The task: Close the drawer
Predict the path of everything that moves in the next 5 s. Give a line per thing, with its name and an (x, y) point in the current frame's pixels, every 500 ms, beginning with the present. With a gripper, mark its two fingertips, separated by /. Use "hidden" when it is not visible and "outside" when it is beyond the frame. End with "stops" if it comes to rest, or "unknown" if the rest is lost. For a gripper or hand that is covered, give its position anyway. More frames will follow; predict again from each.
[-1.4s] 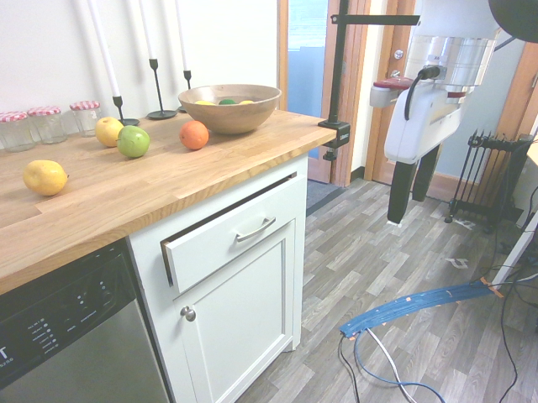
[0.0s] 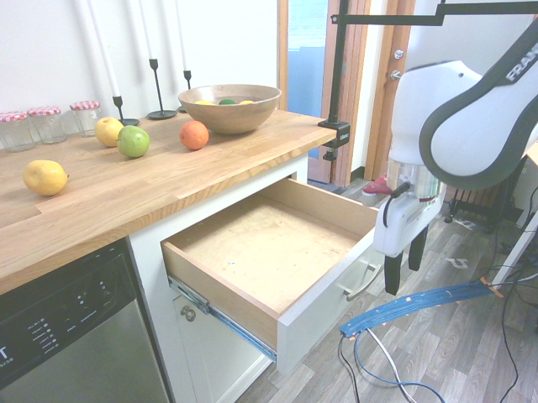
white wooden drawer: (273, 260) (273, 260) (273, 260) (273, 260) (273, 260) (267, 257) (262, 254) (254, 249) (245, 243) (235, 237) (228, 232)
robot gripper: (392, 294)/(414, 269) (385, 306)/(403, 282) (377, 319)/(393, 295) (380, 314)/(390, 299) (382, 310)/(388, 304) (372, 299)/(377, 294) (362, 289)/(367, 285) (348, 278)/(352, 274) (327, 265)/(331, 261) (303, 251)/(308, 248) (288, 245)/(292, 242)

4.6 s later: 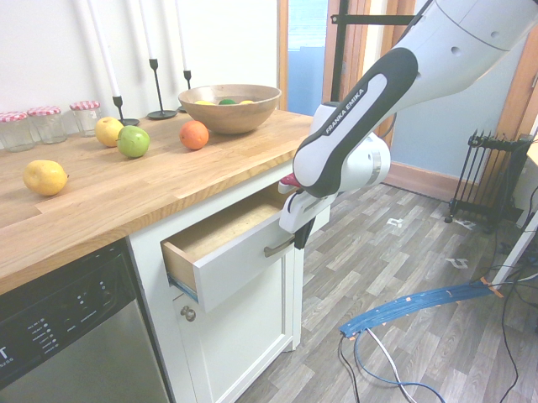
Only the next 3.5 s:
white wooden drawer: (233, 235) (227, 231) (223, 228) stops
robot gripper: (298, 249)/(303, 245) (285, 244)/(289, 241) (273, 239)/(277, 236) (286, 238)/(290, 235) (298, 237)/(302, 234) (316, 237)/(320, 233) (355, 236)/(359, 233) (387, 236)/(391, 233)

